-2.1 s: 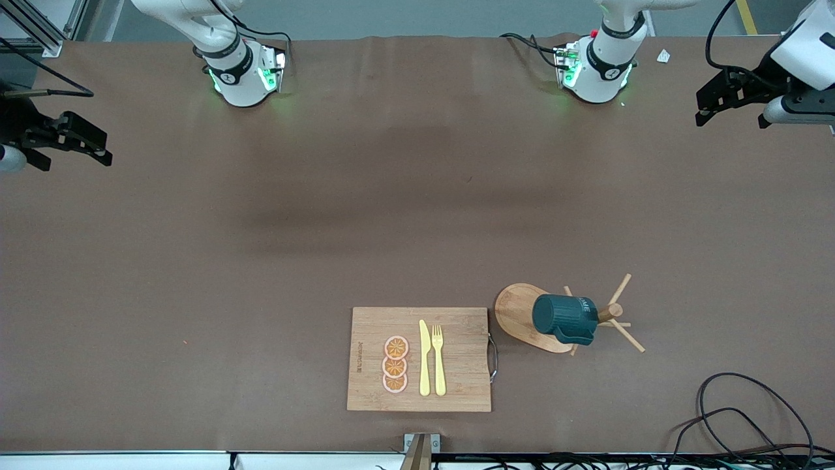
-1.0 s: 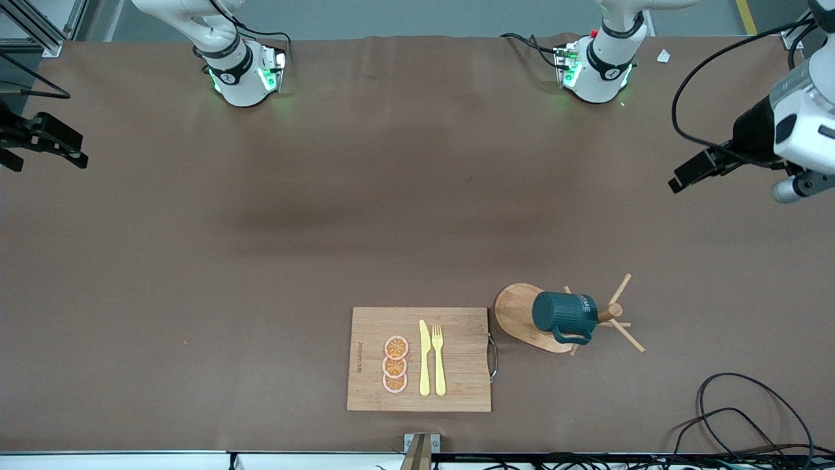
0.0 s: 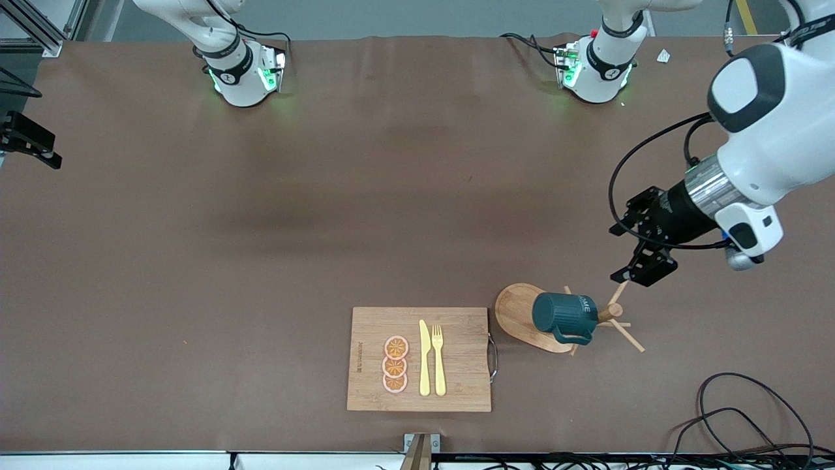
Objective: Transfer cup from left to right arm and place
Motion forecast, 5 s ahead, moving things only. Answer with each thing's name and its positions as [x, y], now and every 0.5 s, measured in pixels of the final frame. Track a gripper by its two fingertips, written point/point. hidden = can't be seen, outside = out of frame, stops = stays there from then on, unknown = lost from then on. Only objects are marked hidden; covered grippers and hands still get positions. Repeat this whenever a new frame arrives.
dark teal mug: [565, 319] [565, 319] [565, 319] [565, 319] [565, 319] [565, 319] [563, 319] [550, 313] [502, 289] [418, 259] [388, 245]
robot's left gripper: [614, 279]/[612, 236] [601, 297]/[591, 256] [596, 310]/[581, 269] [576, 318]/[562, 279] [576, 324]/[562, 284] [574, 330]/[560, 290] [566, 332]/[554, 296] [561, 333]/[550, 299] [500, 303]/[501, 271] [396, 255]/[417, 235] [361, 250]/[389, 240]

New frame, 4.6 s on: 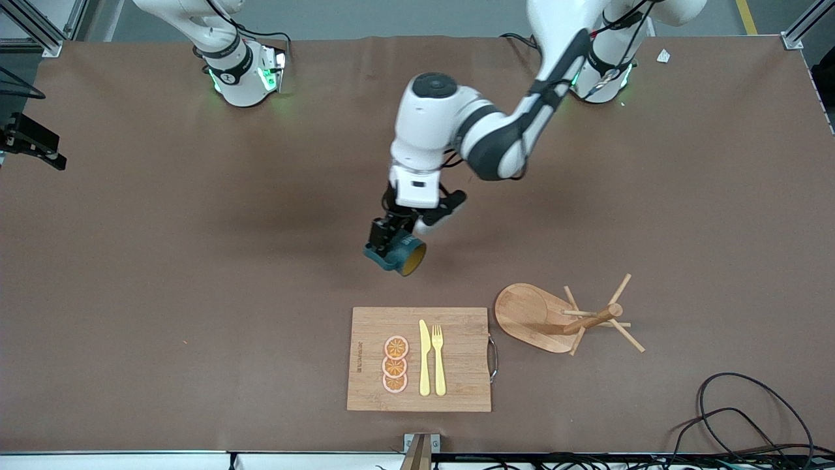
dark teal mug: [397, 253] [384, 242] [372, 231] stops
robot's left gripper: [379, 252]/[402, 236] [358, 244]/[387, 237] [355, 227]/[385, 224] [355, 231]/[384, 231] [356, 227]/[386, 228] [352, 200]/[384, 199] [342, 164]/[375, 156] [361, 156]/[401, 142] [454, 178]/[504, 163] [588, 191]/[642, 180] [660, 161]/[716, 159]
robot's right gripper: [1, 170]/[62, 165] outside/[61, 165] outside/[61, 165] [1, 171]/[62, 165] [1, 171]/[62, 166] [4, 171]/[64, 166] [10, 172]/[69, 166] [88, 195]/[139, 191] [179, 207]/[223, 207] [248, 195]/[290, 198] [302, 196]/[340, 203]

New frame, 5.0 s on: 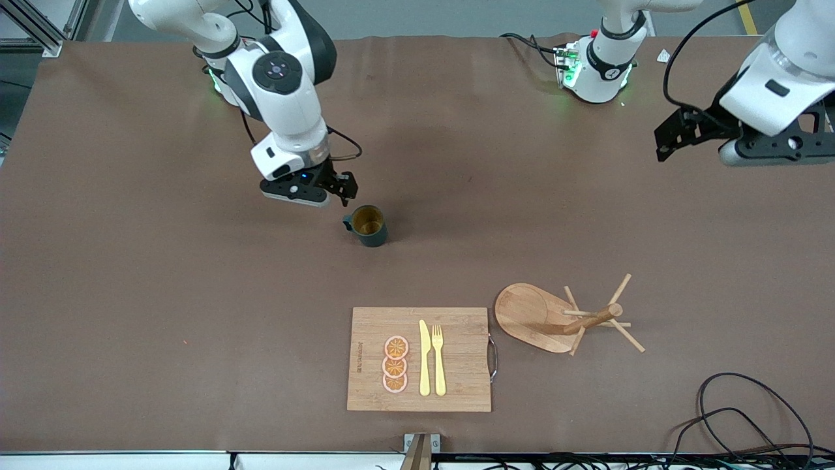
dark teal mug: [368, 226] [368, 226] [368, 226] [368, 226] [368, 226] [368, 226] [368, 226] [365, 229] [343, 231] [293, 230] [255, 230]
robot's left gripper: [661, 157]/[718, 156] [670, 131]/[727, 133] [682, 131]/[740, 133] [695, 134]/[754, 136] [693, 134]/[751, 137] stops
robot's right gripper: [305, 196]/[343, 204] [338, 200]/[374, 210] [360, 212]/[395, 220] [365, 219]/[401, 225] [370, 223]/[403, 228] [373, 227]/[398, 231] [370, 231]/[393, 234] [380, 233]/[381, 233] [361, 242]/[362, 243] [297, 239]/[299, 240] [270, 233]/[272, 233]

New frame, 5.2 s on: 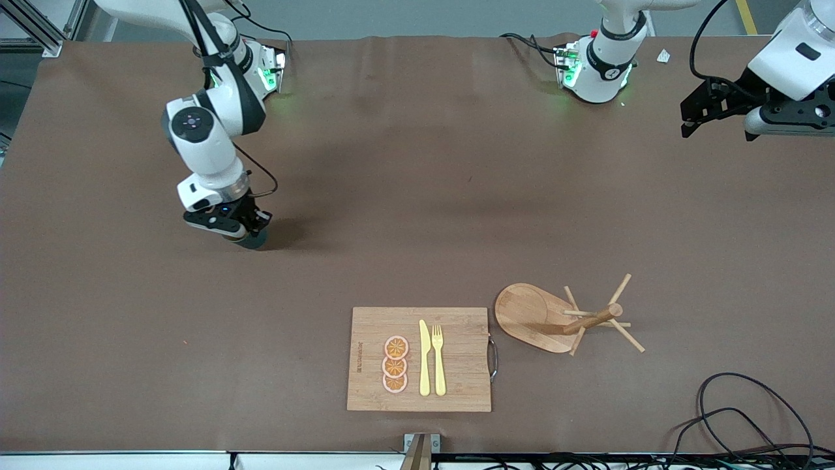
dark teal mug: [244, 230] [214, 230] [207, 229] stops
robot's right gripper: [251, 234]/[253, 235] [218, 234]/[220, 235] [212, 232]/[214, 233] [208, 233]/[210, 234] [207, 234]/[209, 234] [197, 232]/[213, 236] [178, 225]/[210, 234] [153, 195]/[190, 206] [74, 174]/[118, 180] [25, 160]/[76, 164] [19, 166]/[74, 169]

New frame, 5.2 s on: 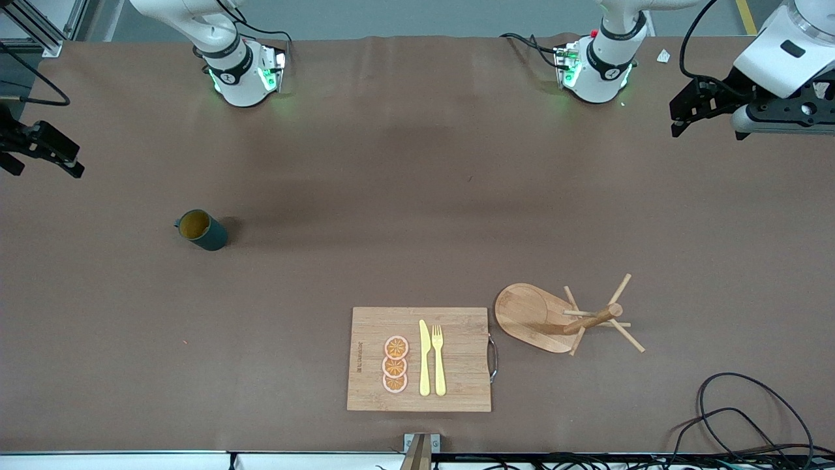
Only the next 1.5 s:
robot's right gripper: [23, 172]/[79, 174] [24, 179]/[81, 182] [22, 186]/[80, 188] [31, 191]/[87, 192]

